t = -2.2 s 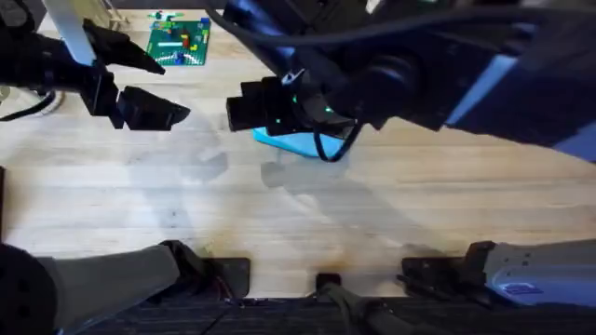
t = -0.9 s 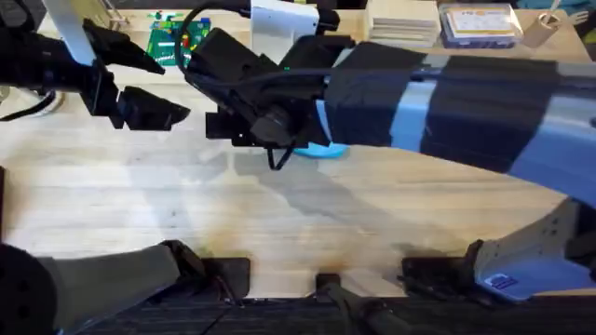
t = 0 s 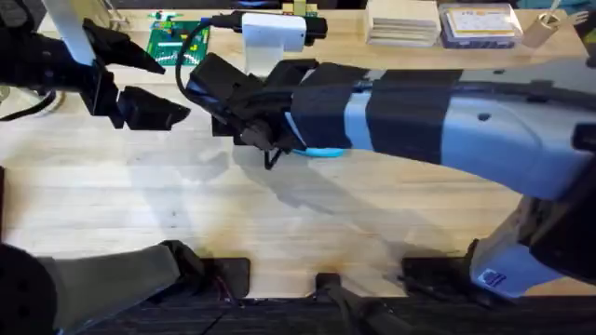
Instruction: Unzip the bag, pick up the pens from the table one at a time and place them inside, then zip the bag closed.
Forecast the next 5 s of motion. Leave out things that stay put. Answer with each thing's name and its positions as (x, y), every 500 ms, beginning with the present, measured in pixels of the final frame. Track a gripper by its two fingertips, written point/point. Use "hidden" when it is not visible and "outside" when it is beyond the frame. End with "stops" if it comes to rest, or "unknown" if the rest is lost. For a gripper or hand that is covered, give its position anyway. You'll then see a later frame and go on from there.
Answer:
robot's left gripper: (164, 70)/(190, 104) (164, 69)/(190, 104) (164, 69)/(190, 104) (164, 69)/(190, 103) (164, 69)/(190, 104) (164, 69)/(190, 104) (164, 69)/(190, 104) (165, 70)/(191, 104) (181, 81)/(199, 112) (191, 87)/(204, 117) (191, 87)/(204, 117)
robot's right gripper: (243, 124)/(287, 125) (243, 112)/(284, 113) (251, 111)/(281, 111) (255, 110)/(277, 110) (267, 110)/(267, 110) (267, 110)/(267, 110) (266, 91)/(266, 91) (269, 87)/(269, 87) (270, 82)/(270, 82) (260, 83)/(280, 81) (239, 84)/(288, 60)

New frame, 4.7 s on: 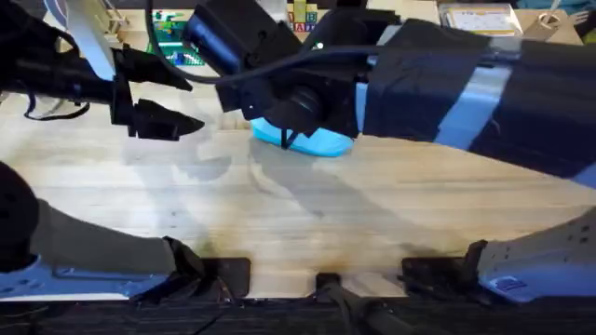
robot's right gripper: (248, 86)/(290, 77) (234, 77)/(282, 53) (236, 74)/(285, 50) (236, 83)/(282, 62) (238, 94)/(280, 75) (242, 93)/(284, 79) (245, 95)/(285, 84) (252, 97)/(281, 89) (262, 94)/(270, 92) (265, 93)/(266, 93) (263, 79)/(263, 79)

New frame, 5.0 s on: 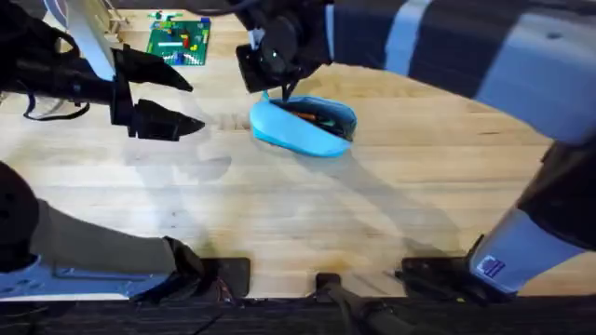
robot's left gripper: (191, 87)/(204, 117) (192, 84)/(205, 114) (209, 74)/(219, 111) (230, 72)/(238, 105) (252, 76)/(256, 109) (254, 80)/(259, 112) (263, 82)/(266, 114) (266, 85)/(268, 116) (266, 97)/(267, 103) stops
robot's right gripper: (263, 79)/(263, 79) (263, 75)/(263, 75) (263, 75)/(263, 75) (263, 75)/(263, 75) (263, 75)/(263, 75) (263, 75)/(263, 75) (263, 75)/(263, 75) (263, 75)/(263, 75) (263, 75)/(263, 75) (265, 75)/(265, 75) (296, 83)/(296, 83)

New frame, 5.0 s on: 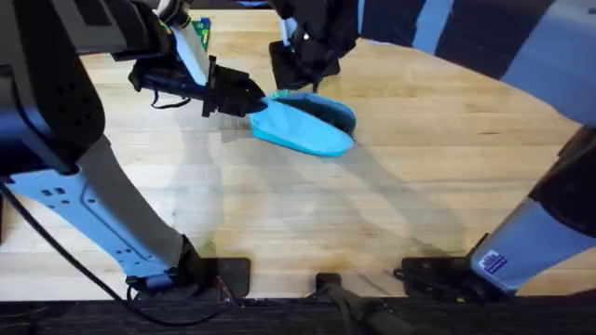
robot's right gripper: (296, 83)/(296, 83) (334, 75)/(334, 75) (343, 75)/(343, 75) (349, 52)/(349, 52) (317, 44)/(369, 23) (276, 80)/(317, 47) (261, 98)/(293, 65) (250, 104)/(279, 76) (248, 102)/(277, 74) (247, 103)/(272, 78) (250, 100)/(274, 78)

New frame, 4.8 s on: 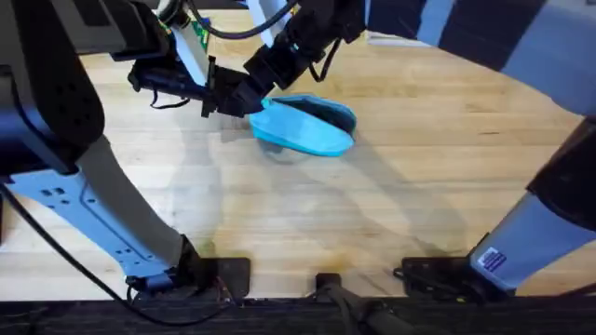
robot's right gripper: (247, 99)/(272, 75) (256, 100)/(273, 86) (258, 101)/(270, 92) (256, 101)/(266, 93) (258, 98)/(261, 96) (260, 96)/(260, 96) (262, 94)/(262, 93) (274, 79)/(274, 79) (297, 92)/(297, 92) (321, 90)/(321, 90) (341, 94)/(341, 94)

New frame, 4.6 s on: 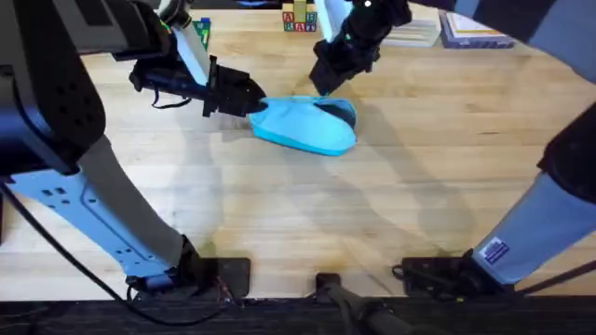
robot's right gripper: (326, 90)/(326, 90) (345, 96)/(345, 96) (359, 97)/(359, 97) (376, 92)/(376, 92) (382, 99)/(382, 99) (404, 110)/(405, 110) (425, 111)/(425, 111) (442, 84)/(442, 84) (450, 54)/(450, 54) (414, 94)/(475, 70) (387, 125)/(441, 104)

